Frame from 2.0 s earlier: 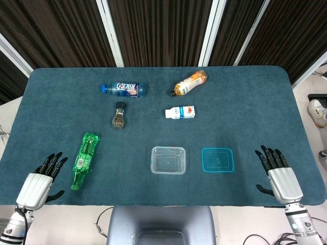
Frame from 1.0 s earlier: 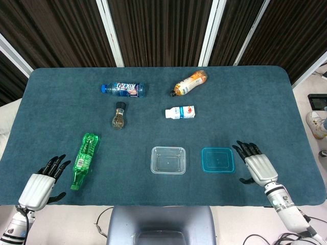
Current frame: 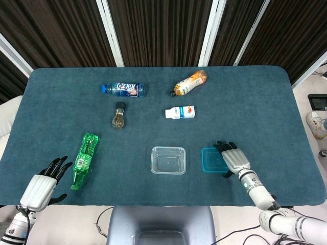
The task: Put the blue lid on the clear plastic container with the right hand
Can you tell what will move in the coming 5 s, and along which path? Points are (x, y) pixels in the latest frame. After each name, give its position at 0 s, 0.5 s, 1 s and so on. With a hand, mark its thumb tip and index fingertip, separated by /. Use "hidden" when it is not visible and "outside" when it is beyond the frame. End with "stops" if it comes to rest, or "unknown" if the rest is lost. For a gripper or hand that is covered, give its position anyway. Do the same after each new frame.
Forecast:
blue plastic lid: (218, 160) (218, 160) (218, 160) (216, 157) (195, 159) (176, 160) (167, 159) (165, 160) (167, 159) stops
right robot hand: (223, 175)/(214, 145) (221, 175)/(212, 145) (220, 175)/(213, 146) (219, 173)/(212, 143) (198, 175)/(190, 144) (181, 176)/(171, 146) (172, 175)/(162, 145) (169, 175)/(160, 145) (171, 174)/(162, 143) (173, 174)/(164, 142) (173, 176)/(162, 145)

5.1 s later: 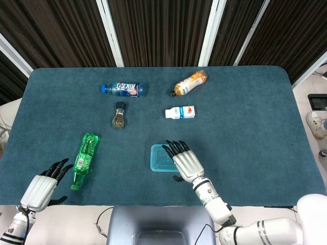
right robot hand: (173, 177)/(162, 145) (166, 167)/(156, 142) (166, 168)/(156, 146) (167, 164)/(159, 147) (169, 163)/(160, 147) (166, 168)/(155, 145) (159, 167)/(149, 148) (158, 165)/(148, 148) (160, 164)/(149, 148) (162, 165)/(150, 148) (163, 166)/(151, 148)

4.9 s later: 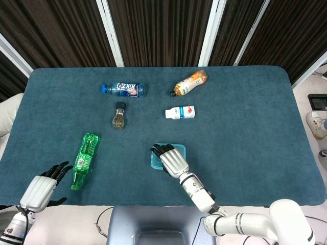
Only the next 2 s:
right robot hand: (163, 165)/(150, 149) (164, 167)/(154, 146) (184, 163)/(174, 139) (244, 175)/(241, 142) (259, 178)/(259, 144)

